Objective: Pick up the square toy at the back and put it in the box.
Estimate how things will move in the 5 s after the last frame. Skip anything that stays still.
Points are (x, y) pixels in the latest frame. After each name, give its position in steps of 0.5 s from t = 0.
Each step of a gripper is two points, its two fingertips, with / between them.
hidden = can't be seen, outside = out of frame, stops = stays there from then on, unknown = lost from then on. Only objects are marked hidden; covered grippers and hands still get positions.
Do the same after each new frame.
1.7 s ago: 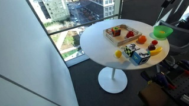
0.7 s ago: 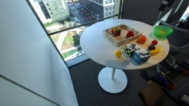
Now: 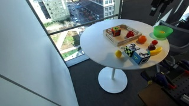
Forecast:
gripper: (162, 13)/(152, 16) (161, 21)/(150, 24) (155, 26)/(145, 30) (150, 29)/(140, 32) (150, 29)/(140, 32) (148, 31)/(139, 34) (144, 35)/(134, 38) (143, 38)/(134, 42) (142, 41)/(133, 45) (140, 42)/(131, 46) (138, 43)/(130, 47)

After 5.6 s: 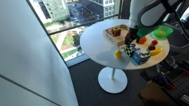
checkered soft toy cube: (132, 50) (132, 50) (132, 50) (133, 49) (133, 44) (132, 37) (130, 33) (128, 31) (128, 31) (127, 30) (125, 30)
gripper: (137, 43)/(129, 47) (137, 43)/(129, 48) (137, 45)/(129, 49) (135, 46)/(131, 48) (135, 41)/(133, 41) (133, 34)/(132, 35) (132, 30)/(130, 30) (129, 28)/(127, 28) (129, 28)/(127, 28) (129, 28)/(127, 28) (126, 28)/(125, 28)

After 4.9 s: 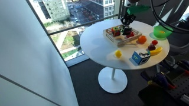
checkered soft toy cube: (126, 30) (123, 31) (122, 36) stops
gripper: (127, 28)/(125, 28) (125, 29)/(123, 29) (127, 29)/(120, 31) (128, 27)/(119, 29) (130, 27)/(121, 29) (135, 24)/(126, 27) (141, 18)/(131, 22) (143, 13)/(132, 16) (142, 10)/(131, 13) (143, 11)/(133, 14) (147, 8)/(138, 11)

